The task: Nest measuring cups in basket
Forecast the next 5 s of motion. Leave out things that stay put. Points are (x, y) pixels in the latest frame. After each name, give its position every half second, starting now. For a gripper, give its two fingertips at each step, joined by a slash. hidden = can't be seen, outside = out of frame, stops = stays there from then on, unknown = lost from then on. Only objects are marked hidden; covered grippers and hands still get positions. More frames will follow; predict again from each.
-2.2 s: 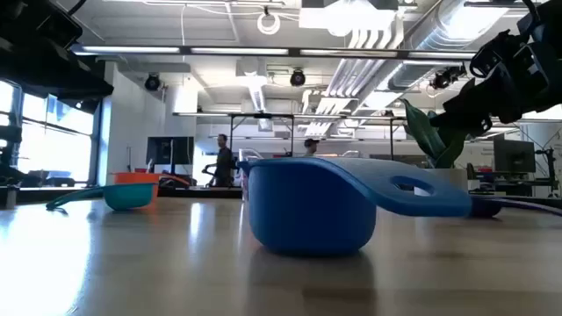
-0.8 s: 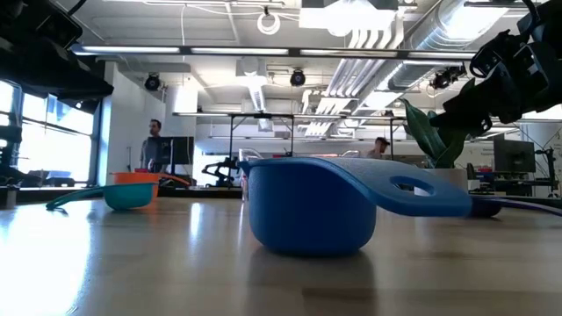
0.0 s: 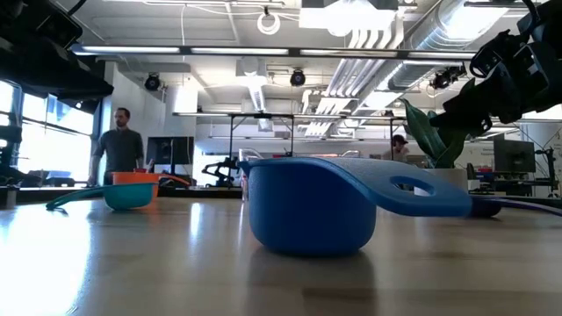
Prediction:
robot's left gripper: (111, 90)/(107, 88) (114, 91)/(110, 89) (120, 93)/(118, 89) (131, 92)/(131, 88) (140, 32)/(140, 28) outside (192, 52)/(194, 52) (174, 100)/(176, 100) (156, 131)/(163, 131) (149, 156)/(156, 157) (141, 171)/(148, 173)

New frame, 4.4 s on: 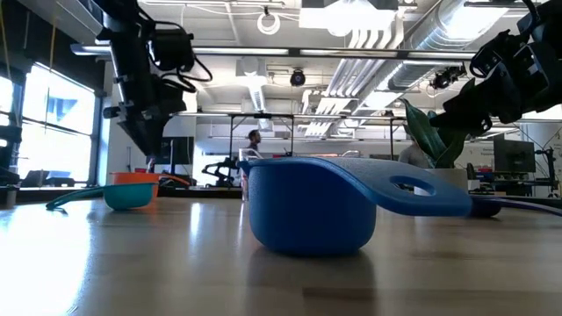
orange measuring cup: (140, 188) (140, 188) (139, 187) (136, 179) (138, 146) (141, 112) (138, 125) (131, 162) (125, 179) (122, 189) (122, 189)
robot's left gripper: (150, 153)/(157, 153) (142, 168)/(150, 170) (141, 182)/(148, 185) (143, 183)/(143, 184) (152, 152)/(152, 152) (150, 100)/(150, 100) (143, 98)/(143, 98) (126, 171)/(126, 170) (120, 184)/(120, 184) (130, 183)/(128, 179) (129, 160)/(127, 151)

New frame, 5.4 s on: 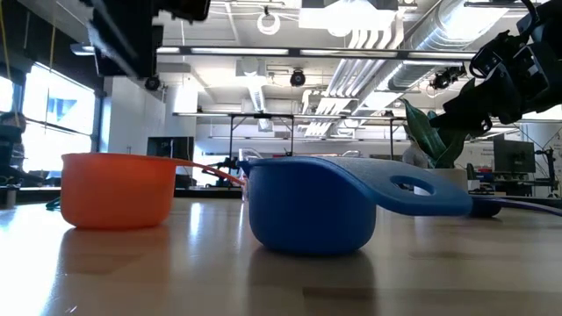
robot's left gripper: (149, 78)/(149, 64) (204, 16)/(207, 5) (224, 22)/(229, 12) (227, 23)/(231, 14) (219, 4)/outside outside (163, 4)/outside (161, 14)/(163, 7) stops
robot's right gripper: (441, 112)/(427, 127) (441, 115)/(426, 125) (432, 98)/(425, 122) (421, 40)/(419, 70) outside/(423, 25) outside/(377, 19) (312, 37)/(323, 57) (270, 109)/(281, 118) (271, 160)/(280, 164) (278, 182)/(287, 184) (287, 188)/(287, 188)

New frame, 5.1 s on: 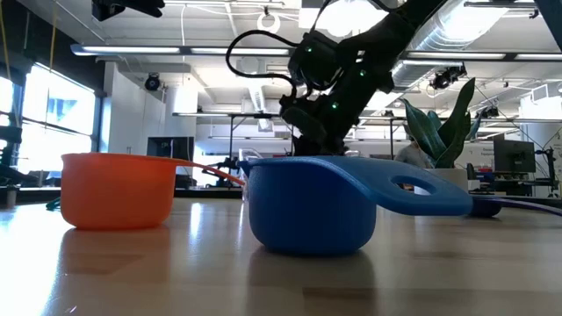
orange measuring cup: (122, 189) (122, 189) (122, 189) (122, 189) (122, 189) (122, 189) (127, 189) (131, 189) stops
red measuring cup: hidden (260, 133) (220, 123) (179, 112) (139, 102) (138, 123) (144, 137) (142, 161) (140, 180) stops
robot's left gripper: (161, 14)/(163, 7) (161, 14)/(163, 8) (163, 16)/(165, 10) (163, 16)/(165, 10) (163, 16)/(165, 9) (163, 16)/(165, 9) (163, 16)/(165, 9) (163, 16)/(165, 10) (160, 13)/(161, 6) (152, 5)/outside (150, 3)/outside
robot's right gripper: (286, 188)/(287, 188) (261, 136)/(261, 136) (210, 58)/(210, 58) (172, 92)/(172, 92) (159, 126)/(159, 126) (160, 144)/(161, 145) (162, 146)/(166, 149) (155, 139)/(170, 152) (172, 88)/(187, 107) (274, 107)/(294, 122) (333, 117)/(352, 131)

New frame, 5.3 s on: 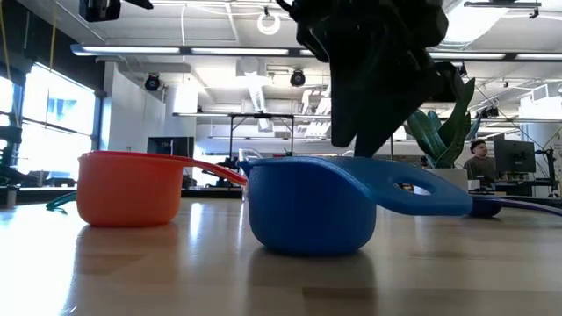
blue measuring cup: (332, 201) (332, 201) (326, 192) (288, 135) (237, 79) (193, 50) (182, 60) (161, 88) (151, 108) (149, 126) (141, 157)
robot's left gripper: (152, 7)/outside (157, 16)/(159, 8) (145, 6)/outside outside outside outside (148, 18)/(152, 10) stops
robot's right gripper: (344, 150)/(363, 161) (348, 194)/(366, 201) (343, 198)/(344, 198) (320, 149)/(320, 149) (237, 105)/(237, 106) (195, 52)/(195, 52) (189, 80)/(189, 80) (170, 105)/(170, 105) (159, 119)/(160, 120) (159, 125)/(159, 126) (158, 125)/(162, 131)

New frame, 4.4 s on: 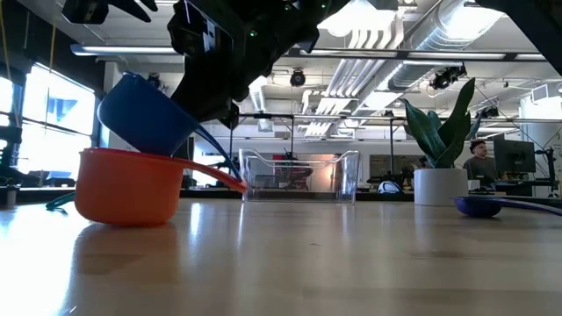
blue measuring cup: (151, 119) (143, 151) (136, 176) stops
robot's left gripper: (150, 20)/(155, 12) (150, 20)/(155, 12) (150, 20)/(155, 12) (134, 16)/(135, 7) (112, 1)/outside outside outside (117, 2)/outside (120, 4)/outside (120, 4)/outside (115, 1)/outside
robot's right gripper: (159, 125)/(159, 126) (158, 123)/(161, 129) (194, 121)/(198, 128) (264, 111)/(273, 118) (410, 112)/(422, 113) outside outside outside outside outside (529, 136)/(529, 136)

